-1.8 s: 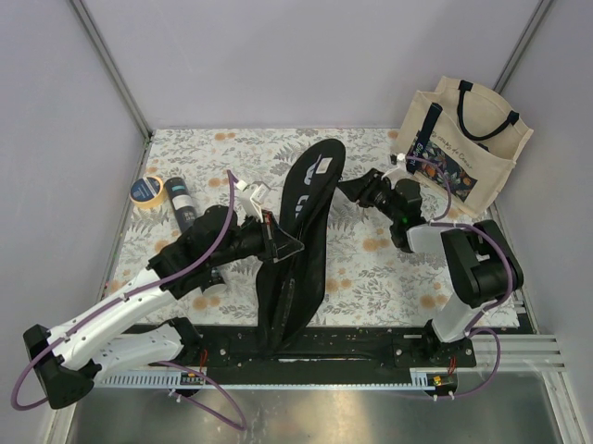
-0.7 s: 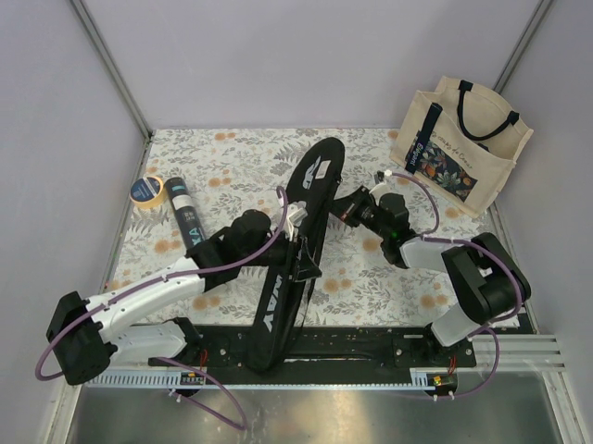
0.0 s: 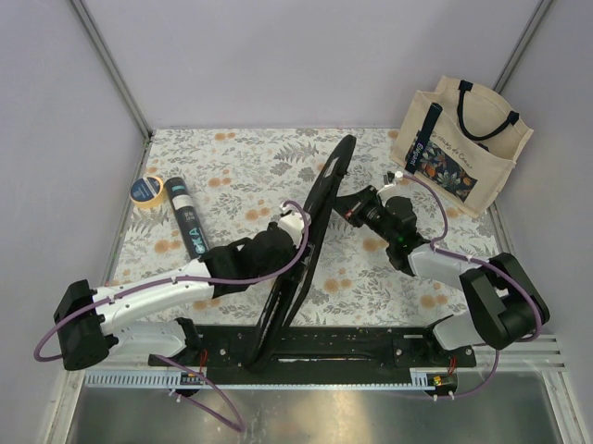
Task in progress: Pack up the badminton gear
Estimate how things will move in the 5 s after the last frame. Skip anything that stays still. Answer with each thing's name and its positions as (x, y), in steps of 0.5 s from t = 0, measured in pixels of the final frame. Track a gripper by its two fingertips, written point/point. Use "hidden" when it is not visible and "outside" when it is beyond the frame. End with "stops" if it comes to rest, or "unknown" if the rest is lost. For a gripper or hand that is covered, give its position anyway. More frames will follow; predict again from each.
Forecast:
black racket cover: (306, 242) (307, 242) (307, 242) (304, 239) (304, 237) (300, 236) (297, 233) (298, 238) (300, 243) stops
robot's left gripper: (287, 252)/(308, 264) (283, 256)/(303, 269) (285, 265)/(299, 273) (288, 269)/(288, 270) (284, 268)/(285, 268) (279, 265)/(279, 265) (278, 264)/(278, 264) (282, 264)/(283, 265) (287, 267)/(287, 267) (292, 270)/(293, 270) (292, 266)/(293, 266)
robot's right gripper: (328, 199)/(328, 199) (330, 200)/(330, 200) (331, 201)/(331, 201) (338, 206)/(345, 209) (344, 204)/(354, 207) (353, 212)/(354, 212) (344, 208)/(355, 212) (325, 209)/(329, 211) (315, 194)/(315, 194) (306, 194)/(315, 196) (319, 198)/(337, 197)

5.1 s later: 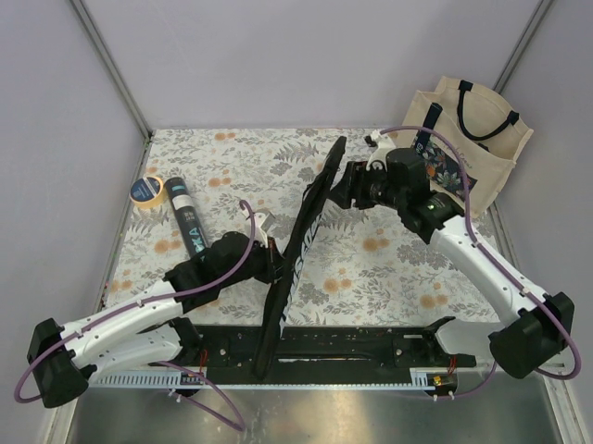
black racket cover: (297, 247) (297, 251) (299, 253) (300, 253) (301, 253) (302, 253) (304, 253) (309, 247) (315, 241) (319, 231) (320, 210)
robot's left gripper: (292, 265)/(292, 265) (293, 269)/(293, 269) (294, 272)/(294, 272) (294, 272)/(294, 272) (294, 273)/(294, 273) (294, 273)/(295, 273) (296, 274)/(296, 274) (300, 266)/(301, 266) (301, 257)/(306, 259) (265, 242)/(283, 255) (257, 263)/(278, 279)
robot's right gripper: (329, 194)/(345, 192) (347, 186)/(360, 176) (341, 190)/(353, 179) (344, 188)/(352, 181) (346, 184)/(355, 178) (347, 183)/(347, 183) (346, 193)/(346, 193) (326, 226)/(326, 226) (310, 248)/(310, 248) (321, 228)/(321, 228) (320, 200)/(320, 200)

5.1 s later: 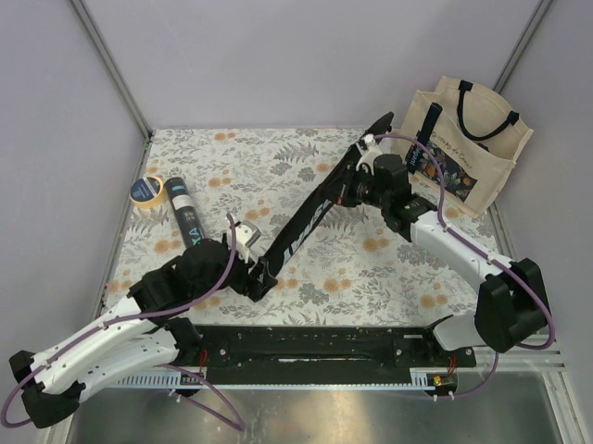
black racket cover: (320, 203) (318, 197) (317, 196) (317, 196) (316, 197) (319, 195) (322, 192) (321, 187) (315, 184) (303, 193) (297, 202)
robot's left gripper: (254, 263)/(277, 280) (247, 262)/(269, 276) (245, 260)/(264, 272) (248, 263)/(266, 274) (257, 266)/(262, 269) (259, 265)/(266, 269) (262, 264)/(270, 268) (259, 263)/(266, 267) (255, 261)/(263, 262) (245, 279)/(262, 280) (236, 268)/(264, 273)
robot's right gripper: (321, 192)/(321, 192) (325, 181)/(325, 181) (326, 177)/(326, 177) (327, 174)/(327, 174) (327, 176)/(327, 176) (296, 218)/(296, 218) (262, 259)/(262, 259) (258, 260)/(258, 260) (297, 239)/(315, 233) (355, 230)/(379, 227) (367, 234)/(399, 232)

